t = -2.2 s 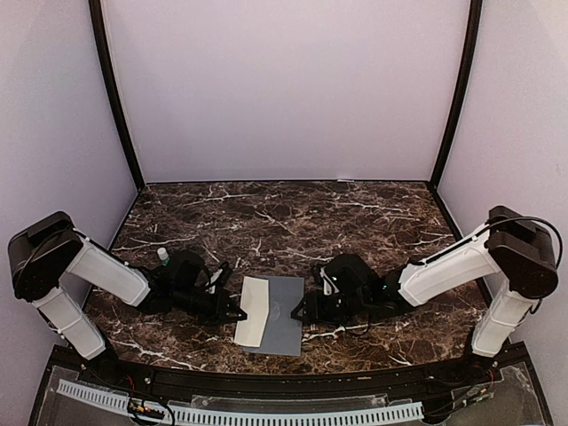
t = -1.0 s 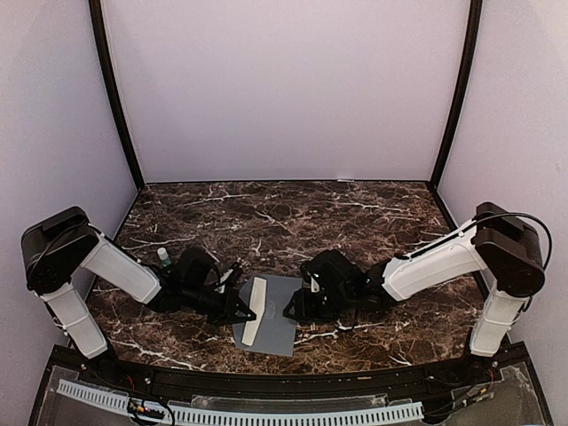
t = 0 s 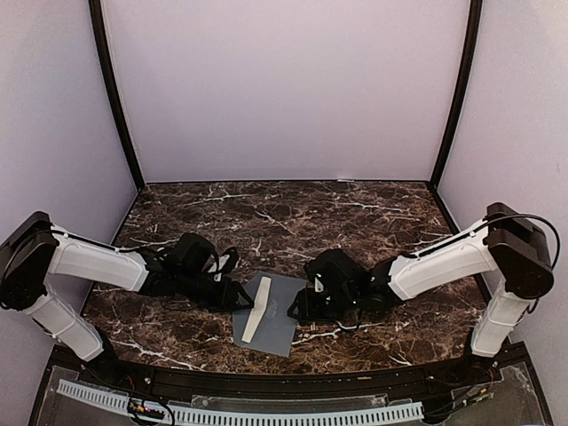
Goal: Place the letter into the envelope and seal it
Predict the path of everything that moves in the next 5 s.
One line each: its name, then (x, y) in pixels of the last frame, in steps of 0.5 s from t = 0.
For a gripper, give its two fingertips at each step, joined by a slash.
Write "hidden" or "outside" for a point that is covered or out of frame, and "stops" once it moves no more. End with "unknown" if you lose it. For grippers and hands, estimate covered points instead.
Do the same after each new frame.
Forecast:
robot's left gripper: (240, 307)/(253, 305) (247, 306)/(260, 304) (253, 307)/(261, 307) (260, 308)/(264, 308) (262, 309)/(266, 309) (256, 306)/(268, 308) (257, 312)/(267, 314) (259, 317)/(268, 318) (260, 316)/(270, 318) (223, 271)/(246, 272) (141, 228)/(172, 226)
robot's right gripper: (289, 313)/(304, 315) (288, 318)/(303, 319) (286, 319)/(301, 320) (284, 318)/(299, 320) (284, 318)/(299, 320) (284, 318)/(300, 319) (286, 320)/(301, 321) (285, 320)/(299, 322) (285, 320)/(300, 321) (299, 301)/(323, 303) (313, 294)/(340, 297)

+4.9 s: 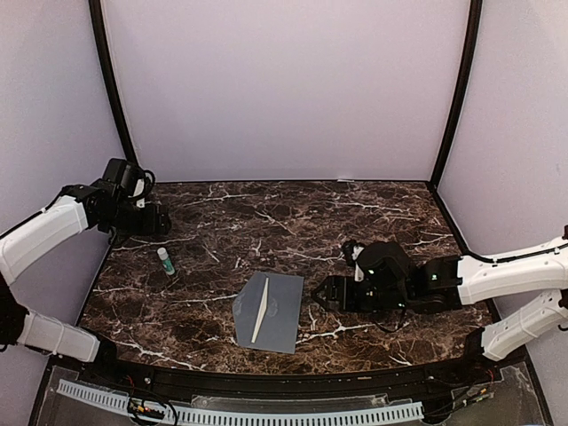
green and white glue stick: (166, 262) (166, 262) (166, 262) (166, 262) (220, 220) (268, 217) (267, 233) (270, 238) (273, 240) (276, 240) (280, 240)
white glue cap: (162, 252) hidden hidden hidden (206, 209) (243, 206) (243, 220) (244, 225) (249, 226) (253, 226) (255, 226)
robot's left gripper: (141, 228)/(172, 226) (149, 251)/(177, 249) (157, 254)/(170, 254) (162, 254)/(169, 254) (215, 210)/(220, 210) (258, 203)/(256, 206) (260, 219)/(257, 223) (263, 225)/(259, 229) stops
robot's right gripper: (313, 294)/(340, 297) (314, 298)/(341, 301) (312, 299)/(338, 302) (313, 299)/(339, 303) (334, 273)/(347, 278) (306, 242)/(314, 244) (275, 237)/(280, 237) (267, 240)/(270, 240) (268, 241)/(269, 241) (276, 238)/(277, 238) (276, 243)/(277, 243)

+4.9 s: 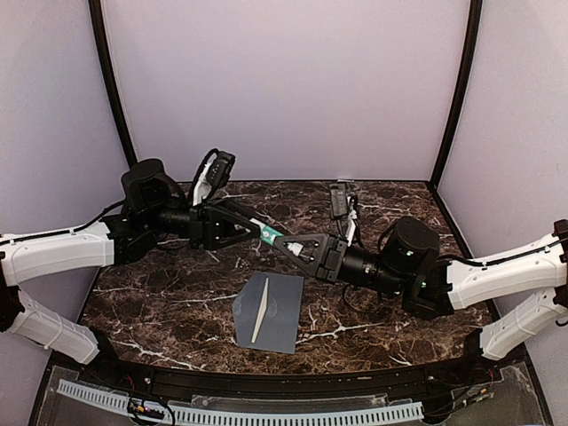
green and white glue stick: (279, 240) (283, 240) (286, 240) (289, 240) (293, 241) (299, 245) (304, 252) (309, 258) (310, 258) (311, 259) (313, 241)
white glue cap: (255, 225) (258, 226) (257, 224) (254, 221) (251, 214) (226, 232) (194, 267) (170, 294) (173, 298) stops
robot's left gripper: (265, 226)/(259, 232) (265, 226)/(260, 232) (264, 227)/(260, 230) (263, 227)/(260, 230) (253, 213)/(251, 216) (221, 211)/(225, 211) (171, 277)/(178, 275) (165, 292)/(172, 289) (166, 297)/(174, 295) (160, 295)/(179, 289) (200, 228)/(210, 222)
robot's right gripper: (276, 241)/(277, 241) (279, 242)/(281, 242) (280, 242)/(282, 242) (282, 242)/(284, 242) (292, 243)/(294, 243) (305, 242)/(308, 242) (306, 247)/(310, 247) (308, 260)/(312, 260) (308, 258)/(311, 258) (310, 260)/(313, 260) (313, 242)/(315, 242)

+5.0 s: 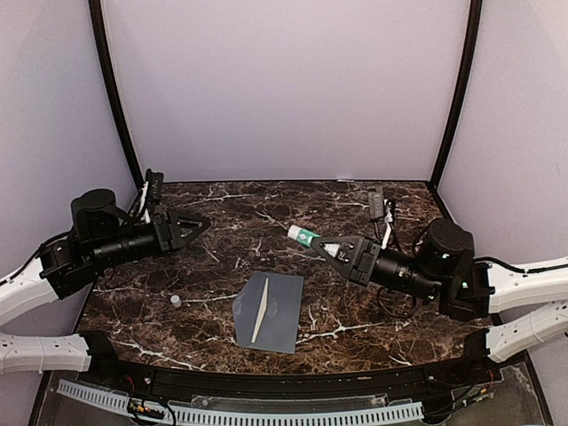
green and white glue stick: (313, 241) (312, 214) (308, 215) (304, 217) (287, 215) (281, 225) (281, 233) (281, 238) (281, 239) (278, 235) (273, 235)
robot's left gripper: (200, 228)/(210, 222) (265, 214)/(268, 208) (291, 213)/(298, 200) (301, 209)/(304, 204) (291, 212)/(295, 207) (281, 213)/(285, 209) (285, 226)/(289, 223) (286, 230)/(289, 227) (288, 232)/(290, 231) (286, 227)/(285, 227) (267, 217)/(269, 214)
robot's right gripper: (313, 242)/(315, 242) (312, 216)/(314, 216) (305, 217)/(308, 217) (300, 219)/(303, 219) (301, 234)/(315, 230) (291, 257)/(306, 248) (287, 259)/(298, 254) (288, 257)/(291, 254) (290, 261)/(291, 259) (294, 257)/(293, 257) (295, 263)/(304, 257)

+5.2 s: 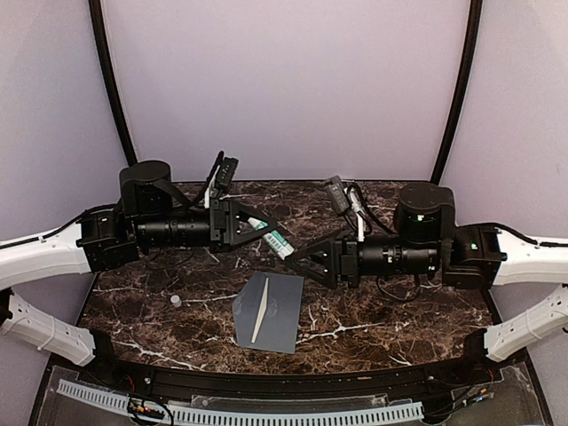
green and white glue stick: (271, 236) (274, 240) (278, 242) (282, 246) (283, 244) (291, 228) (285, 222) (279, 220) (277, 222) (270, 225) (264, 229)
robot's left gripper: (273, 228)/(276, 225) (277, 233)/(280, 230) (281, 236)/(284, 232) (287, 239)/(289, 237) (286, 238)/(288, 237) (270, 214)/(277, 205) (279, 218)/(286, 208) (284, 221)/(288, 215) (284, 220)/(287, 217) (277, 226)/(276, 226) (269, 223)/(270, 221)
robot's right gripper: (286, 261)/(299, 252) (278, 270)/(290, 260) (281, 265)/(287, 260) (291, 268)/(293, 265) (285, 273)/(285, 272) (291, 253)/(293, 251) (284, 248)/(288, 246) (277, 243)/(281, 241) (275, 244)/(278, 244) (267, 255)/(265, 256) (280, 251)/(286, 249)

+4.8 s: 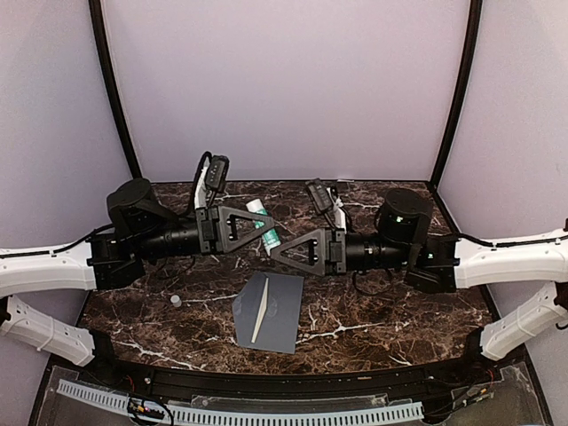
green and white glue stick: (264, 227) (262, 233) (259, 240) (262, 242) (266, 239) (262, 235) (259, 230) (256, 232) (258, 237) (261, 238) (263, 238)
robot's left gripper: (272, 222)/(272, 221) (263, 233)/(266, 229) (264, 239)/(268, 235) (267, 242)/(271, 239) (275, 239)/(277, 237) (270, 235)/(268, 235) (264, 229)/(263, 229) (260, 229)/(264, 226) (263, 237)/(267, 233) (266, 240)/(271, 237) (270, 238)/(274, 236)
robot's right gripper: (272, 255)/(273, 255) (269, 252)/(285, 246) (260, 267)/(271, 261) (264, 268)/(271, 264) (269, 265)/(274, 264) (267, 264)/(267, 265) (271, 253)/(273, 254) (268, 256)/(283, 250) (260, 262)/(275, 256) (261, 262)/(269, 259) (266, 260)/(272, 258)

